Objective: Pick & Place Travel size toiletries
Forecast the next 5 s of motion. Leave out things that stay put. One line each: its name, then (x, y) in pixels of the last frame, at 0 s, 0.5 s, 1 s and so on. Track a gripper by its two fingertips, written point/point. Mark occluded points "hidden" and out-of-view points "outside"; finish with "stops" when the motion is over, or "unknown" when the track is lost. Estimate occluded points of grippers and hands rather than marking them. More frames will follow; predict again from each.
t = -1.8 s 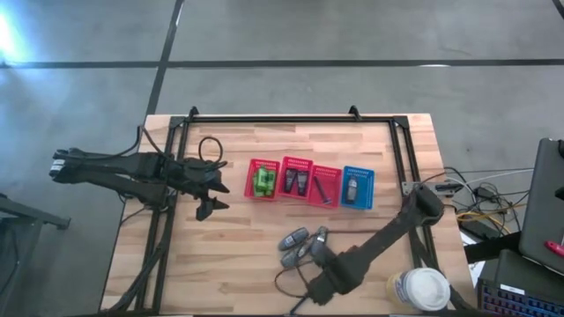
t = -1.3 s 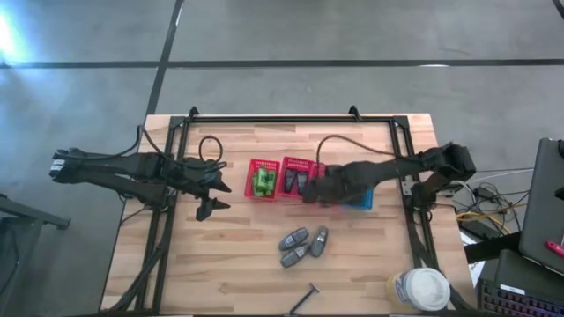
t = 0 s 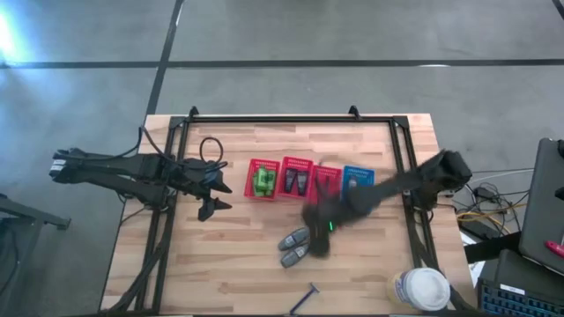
blue disposable razor: (304, 299) (304, 299) hidden hidden (301, 300) hidden (323, 189) hidden (323, 186) stops
robot's left gripper: (231, 192)/(231, 206) (231, 192)/(231, 206) (231, 192)/(231, 206) (231, 193)/(231, 207) (231, 192)/(231, 207) (233, 192)/(233, 206) (233, 191)/(233, 205) (233, 191)/(233, 205) (233, 195)/(234, 207) (241, 192)/(247, 200) (244, 194)/(250, 203)
robot's right gripper: (311, 241)/(315, 229) (311, 297)/(307, 284) (308, 307)/(303, 296) (310, 300)/(307, 295) (319, 277)/(318, 276) (323, 211)/(325, 211) (324, 187)/(326, 187) (314, 197)/(323, 191) (336, 245)/(329, 229) (337, 252)/(320, 239) (328, 253)/(312, 241)

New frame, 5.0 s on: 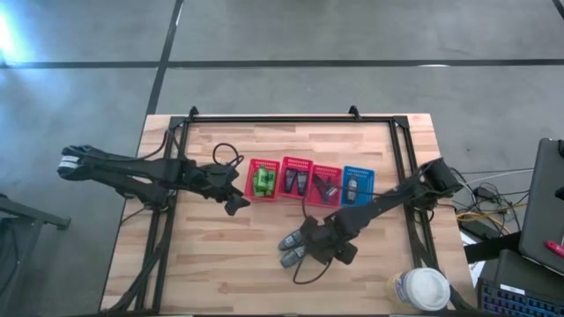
robot's left gripper: (244, 194)/(250, 203) (244, 194)/(250, 203) (244, 193)/(249, 203) (244, 192)/(249, 203) (249, 190)/(253, 201) (249, 194)/(252, 205) (245, 210)/(248, 223) (241, 215)/(244, 228) (238, 214)/(241, 227) (231, 215)/(234, 229) (229, 211)/(232, 225)
robot's right gripper: (328, 253)/(312, 241) (324, 253)/(311, 244) (323, 249)/(315, 241) (328, 214)/(335, 206) (357, 182)/(368, 185) (354, 181)/(372, 183) (339, 194)/(352, 183) (321, 228)/(319, 209) (302, 239)/(295, 224) (299, 244)/(290, 229) (302, 242)/(296, 232)

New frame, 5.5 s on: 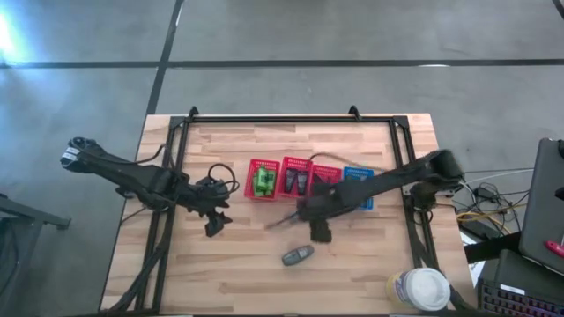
gray roll-on deodorant: (298, 256) (298, 256) (298, 256) (298, 256) (298, 256) hidden hidden hidden (352, 186) stops
robot's right gripper: (310, 223)/(310, 211) (351, 203)/(361, 204) (353, 197)/(365, 199) (355, 195)/(372, 198) (327, 234)/(331, 215) (308, 262)/(299, 243) (300, 269)/(291, 252) (304, 258)/(300, 246) (341, 198)/(353, 197) (346, 185)/(359, 186) (334, 181)/(351, 179)

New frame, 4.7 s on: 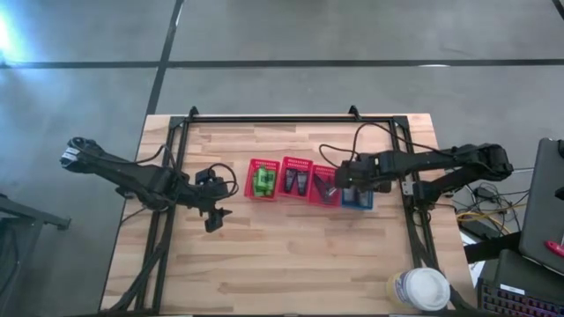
robot's left gripper: (229, 196)/(232, 212) (238, 197)/(239, 213) (251, 129)/(255, 140) (222, 121)/(226, 134) (176, 119)/(186, 132) (187, 134)/(195, 146) (190, 134)/(199, 145) (184, 132)/(194, 142) (169, 132)/(182, 134) (158, 132)/(172, 132) (159, 130)/(173, 131)
robot's right gripper: (345, 184)/(360, 186) (317, 187)/(331, 179) (293, 150)/(304, 143) (305, 130)/(313, 120) (303, 128)/(310, 119) (297, 129)/(302, 122) (299, 133)/(302, 128) stops

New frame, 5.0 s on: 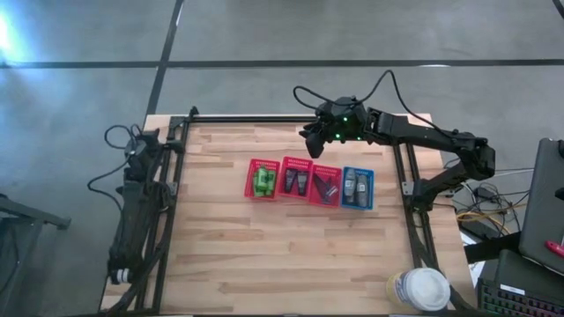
robot's left gripper: (159, 130)/(173, 131) (160, 129)/(174, 129) (177, 124)/(189, 129) (166, 121)/(180, 124) (151, 120)/(165, 119) stops
robot's right gripper: (300, 133)/(304, 128) (299, 133)/(304, 128) (298, 133)/(305, 127) (298, 133)/(304, 128) (299, 132)/(304, 128) (299, 133)/(302, 130) (300, 132)/(301, 131) (303, 128)/(304, 126) (359, 104)/(362, 99) (412, 101)/(419, 93) (427, 102)/(440, 98)

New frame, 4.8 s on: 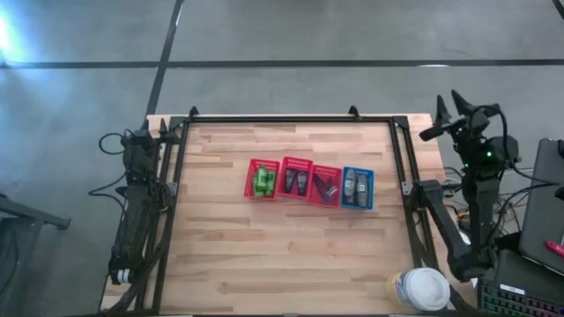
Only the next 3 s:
robot's right gripper: (434, 95)/(447, 90) (417, 108)/(429, 105) (407, 117)/(420, 115) stops

